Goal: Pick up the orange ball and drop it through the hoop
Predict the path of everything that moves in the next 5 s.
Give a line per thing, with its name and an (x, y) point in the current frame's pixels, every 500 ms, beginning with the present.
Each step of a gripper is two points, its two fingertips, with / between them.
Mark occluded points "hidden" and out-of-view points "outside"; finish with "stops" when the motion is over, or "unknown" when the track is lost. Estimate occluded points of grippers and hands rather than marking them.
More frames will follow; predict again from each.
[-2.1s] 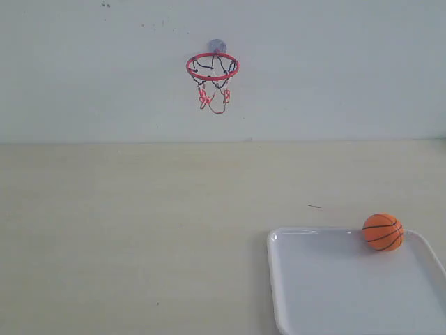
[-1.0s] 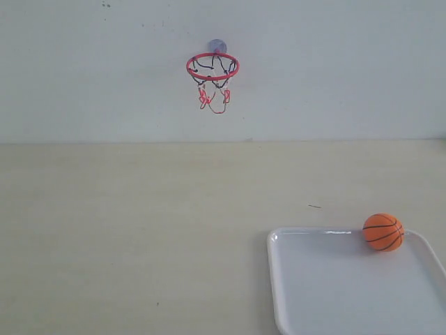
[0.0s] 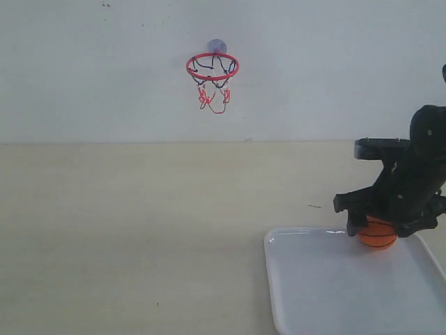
small orange basketball: (378, 231) (337, 156) (296, 82) (256, 25) (222, 36) (210, 48) (209, 77) (228, 138) stops
robot's right gripper: (353, 231)/(400, 232) (355, 233)/(392, 234) (298, 88)/(328, 98) (230, 7)/(252, 26) (204, 29)/(225, 47) (203, 25)/(224, 41) (201, 21)/(233, 45) (212, 38)/(229, 49) (290, 72)/(290, 72) (337, 146)/(337, 146) (389, 221)/(389, 221)

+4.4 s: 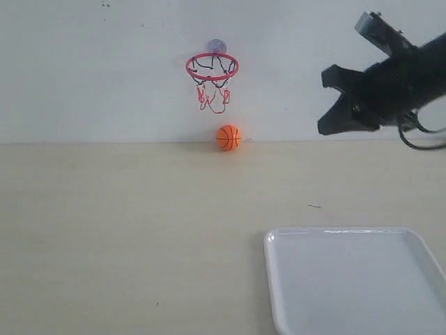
robot's right gripper: (320, 123)/(320, 123) (386, 218)/(386, 218) (396, 215)/(396, 215) (398, 211)/(398, 211) outside outside outside outside outside stops

